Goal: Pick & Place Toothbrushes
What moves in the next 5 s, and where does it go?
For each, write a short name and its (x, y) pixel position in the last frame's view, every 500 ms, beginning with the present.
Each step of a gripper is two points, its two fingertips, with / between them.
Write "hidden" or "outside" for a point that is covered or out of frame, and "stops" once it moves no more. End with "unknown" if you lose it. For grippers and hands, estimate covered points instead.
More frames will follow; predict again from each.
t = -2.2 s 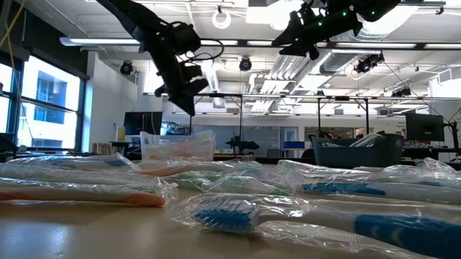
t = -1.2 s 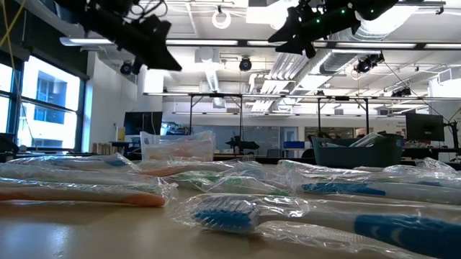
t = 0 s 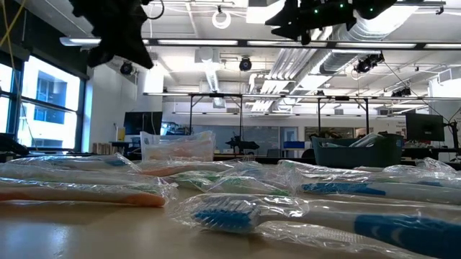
robot's left gripper: (153, 67)/(153, 67) (116, 77)/(116, 77) (112, 94)/(112, 94) (105, 114)/(105, 114) (111, 115)/(111, 115) (91, 127)/(91, 127) (79, 124)/(79, 124) (76, 139)/(57, 135) (71, 146)/(51, 142) (79, 149)/(60, 146) (83, 166)/(63, 164)
robot's right gripper: (266, 23)/(272, 32) (268, 21)/(276, 29) (268, 26)/(275, 34) (270, 37)/(278, 42) (269, 38)/(278, 44) (270, 44)/(279, 50) (270, 44)/(279, 50) (270, 46)/(279, 52) stops

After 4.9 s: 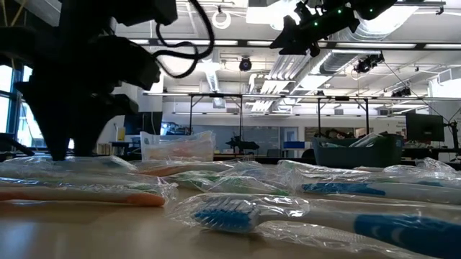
wrapped blue toothbrush: (69, 164) (69, 165) (68, 162) (66, 159) (65, 155) (59, 130) (91, 132) (102, 127) (141, 117) (147, 96) (97, 68)
robot's left gripper: (81, 163)/(62, 161) (82, 166)/(63, 164) (64, 164)/(58, 163) (61, 164)/(61, 164) (65, 153)/(65, 153) (64, 126)/(64, 126) (99, 129)/(99, 129) (117, 128)/(117, 128) (155, 115)/(155, 115) (158, 94)/(158, 94) (118, 68)/(118, 68)
robot's right gripper: (271, 48)/(279, 53) (271, 48)/(279, 54) (271, 48)/(279, 54) (271, 48)/(279, 53) (271, 48)/(279, 53) (271, 48)/(279, 53) (272, 55)/(281, 59) stops

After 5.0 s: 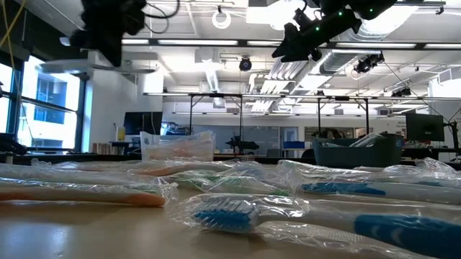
wrapped blue toothbrush: (97, 68) (49, 37) hidden hidden hidden hidden hidden hidden hidden hidden hidden
robot's left gripper: (118, 68)/(118, 68) (69, 33)/(69, 33) outside outside outside outside outside outside outside (44, 62)/(52, 57) (102, 81)/(106, 78)
robot's right gripper: (273, 57)/(281, 61) (273, 57)/(281, 61) (273, 57)/(281, 61) (272, 54)/(280, 58) (272, 52)/(280, 57) (271, 48)/(279, 53) (271, 47)/(279, 52) (271, 47)/(279, 52) (270, 45)/(279, 49) (272, 50)/(281, 53) (278, 67)/(286, 70)

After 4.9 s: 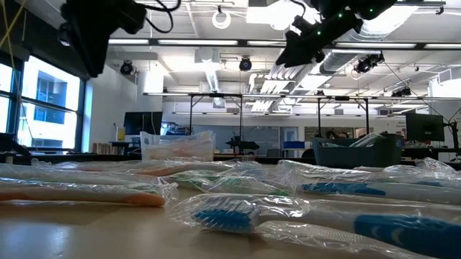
robot's left gripper: (94, 77)/(99, 74) (131, 82)/(133, 81) (150, 70)/(150, 70) (162, 66)/(162, 66) (138, 34)/(138, 34) (115, 18)/(115, 18) (115, 17)/(115, 17) (115, 17)/(115, 17) (115, 17)/(115, 17) (113, 22)/(113, 22) (113, 22)/(113, 22)
robot's right gripper: (277, 64)/(285, 67) (282, 75)/(291, 78) (282, 77)/(290, 83) (275, 70)/(282, 77) (272, 67)/(279, 75) (262, 52)/(268, 66) (256, 39)/(262, 54) (260, 42)/(266, 58) (262, 77)/(273, 90) (276, 126)/(292, 134) (284, 161)/(300, 163)

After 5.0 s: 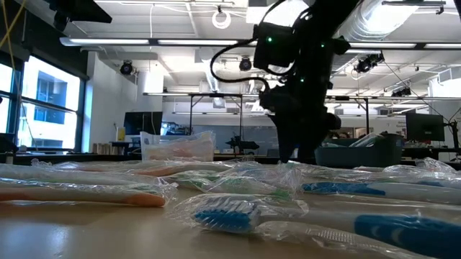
wrapped green toothbrush: (339, 173) (340, 173) (341, 174) (343, 169) (320, 141) (288, 89) (301, 73) (331, 88) (353, 101) (362, 119) (361, 137)
robot's left gripper: (113, 22)/(113, 22) (112, 25)/(112, 25) (111, 26)/(111, 26) (111, 26)/(111, 26) (111, 27)/(111, 26) (111, 27)/(111, 27) (111, 27)/(111, 27) (109, 30)/(109, 30) stops
robot's right gripper: (284, 161)/(300, 163) (280, 161)/(290, 163) (282, 172)/(290, 173) (285, 173)/(286, 173) (258, 125)/(258, 126) (255, 70)/(256, 70) (279, 52)/(279, 52) (304, 70)/(305, 70) (326, 94)/(326, 94) (329, 124)/(329, 124) (329, 141)/(329, 141)

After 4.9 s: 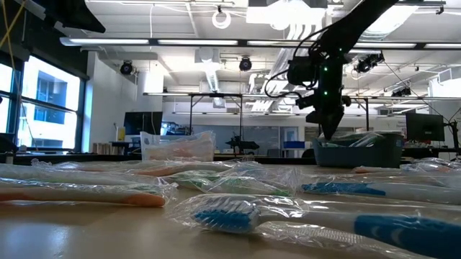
wrapped green toothbrush: (362, 137) (361, 138) (361, 136) (354, 141) stops
robot's right gripper: (330, 140)/(330, 139) (328, 146)/(330, 144) (333, 138)/(335, 133) (331, 140)/(334, 136) (320, 130)/(323, 128) (307, 106)/(311, 107) (305, 89)/(308, 92) (340, 95)/(342, 96) (370, 96)/(370, 96) (406, 122)/(407, 122) (440, 125)/(443, 125)

